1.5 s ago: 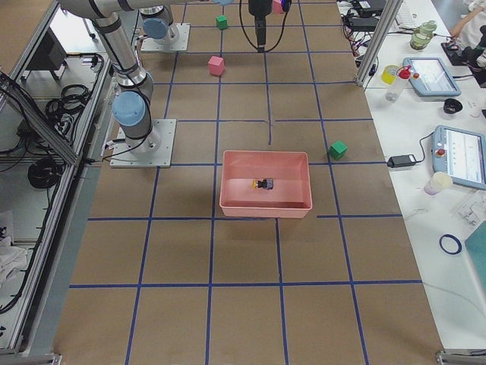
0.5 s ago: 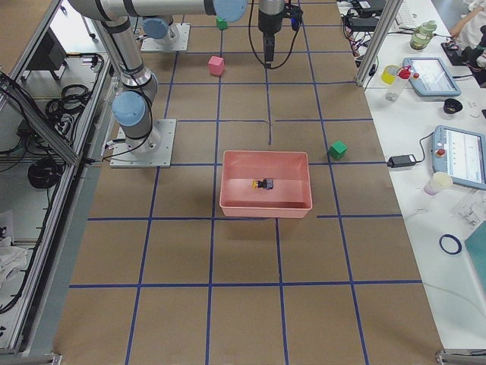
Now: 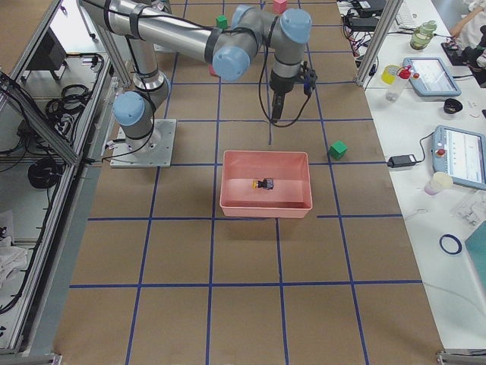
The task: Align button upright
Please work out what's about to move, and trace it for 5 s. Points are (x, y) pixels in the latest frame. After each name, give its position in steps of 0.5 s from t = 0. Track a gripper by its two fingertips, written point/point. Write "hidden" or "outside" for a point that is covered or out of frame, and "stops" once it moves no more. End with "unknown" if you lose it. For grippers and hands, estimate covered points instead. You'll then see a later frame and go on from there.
robot's right gripper: (276, 104)/(274, 123) (273, 153)/(269, 173) (265, 161)/(262, 181) (264, 163)/(261, 183) (265, 165)/(263, 184) (269, 169)/(271, 189) (268, 170)/(271, 190) (267, 172)/(271, 191) (268, 174)/(272, 194) stops

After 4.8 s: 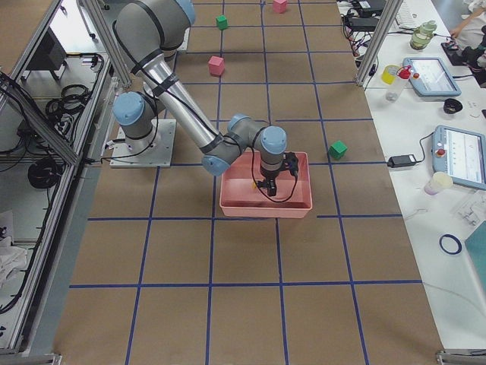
yellow-capped push button: (264, 184) (268, 180) (273, 176) (277, 164) (280, 125) (283, 86) (278, 76) (270, 76) (262, 75) (259, 77) (257, 78)
robot's left gripper: outside outside outside outside outside outside outside outside outside outside/(247, 5) outside/(244, 6)
robot's right gripper: (267, 176)/(271, 195) (267, 181)/(269, 191) (270, 180)/(271, 189) (285, 162)/(287, 171) (290, 116)/(294, 124) (288, 79)/(290, 86) (282, 67)/(283, 73) (271, 69)/(272, 75) (265, 74)/(266, 80) (263, 74)/(264, 80) (261, 76)/(263, 81)

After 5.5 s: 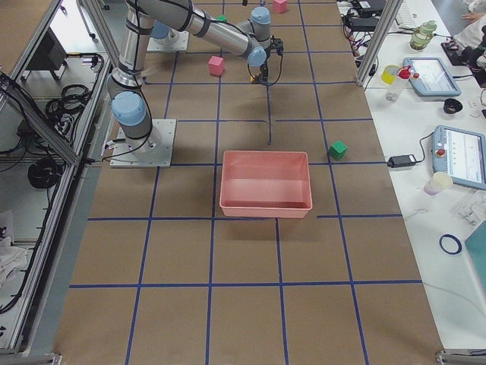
robot's left gripper: outside/(245, 7) outside/(246, 7) (253, 6)/(254, 16) (260, 22)/(261, 31) (262, 43)/(264, 52) (257, 58)/(260, 67) (256, 66)/(258, 76) (255, 71)/(257, 81) (255, 75)/(256, 81) (256, 76)/(257, 79) (259, 73)/(262, 75)
robot's right gripper: (262, 72)/(264, 80) (268, 60)/(272, 73) (264, 44)/(269, 58) (264, 31)/(268, 45) stops

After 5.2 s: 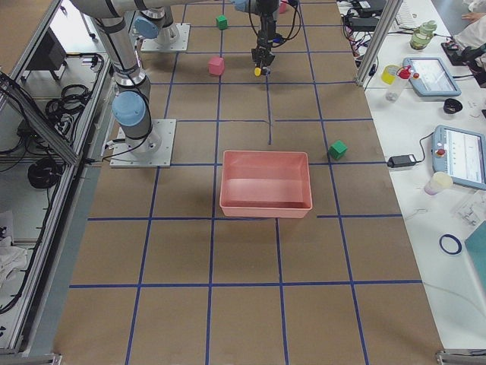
robot's left gripper: (258, 72)/(263, 74) (257, 69)/(263, 70) (260, 64)/(266, 65) (255, 68)/(261, 69) (255, 71)/(262, 72) (255, 74)/(261, 75) (255, 75)/(261, 76) (251, 73)/(265, 76) (250, 69)/(267, 73) (259, 52)/(275, 55) (266, 23)/(280, 27)

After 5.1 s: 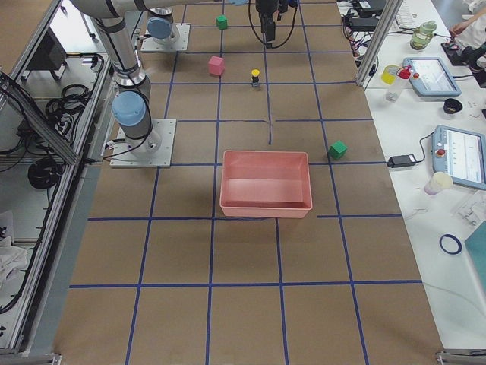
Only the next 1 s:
robot's left gripper: (266, 17)/(279, 22) outside outside

